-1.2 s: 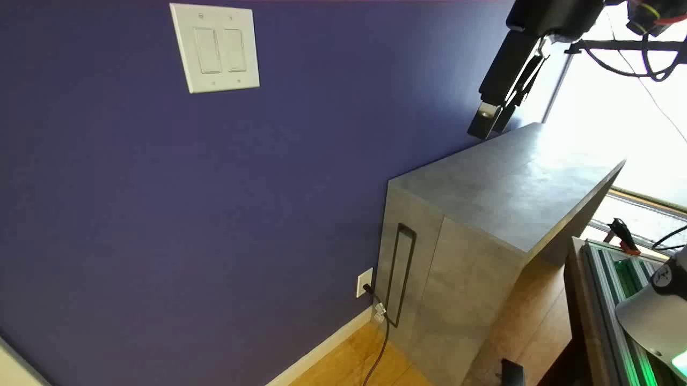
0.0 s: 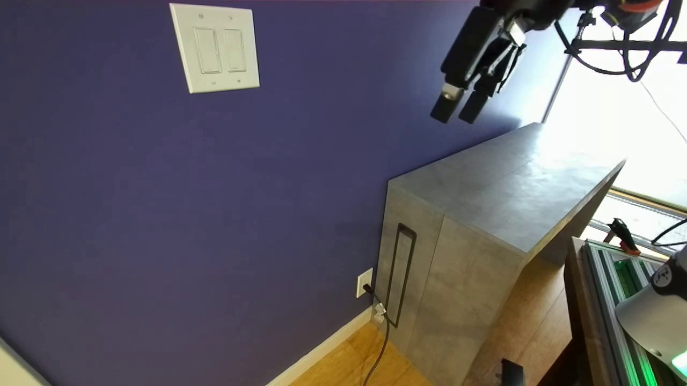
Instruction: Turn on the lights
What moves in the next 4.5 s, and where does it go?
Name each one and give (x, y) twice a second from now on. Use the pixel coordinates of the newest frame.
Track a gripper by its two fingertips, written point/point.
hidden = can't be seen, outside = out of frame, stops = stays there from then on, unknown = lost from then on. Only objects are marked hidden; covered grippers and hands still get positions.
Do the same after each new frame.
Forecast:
gripper: (463, 120)/(438, 120) (382, 79)/(343, 60) (288, 38)/(270, 25) (241, 29)/(239, 27) (224, 33)/(222, 31) (217, 38)/(216, 38) (207, 39)/(205, 38) (202, 38)/(201, 38) (211, 60)/(209, 60) (269, 35)/(256, 32)

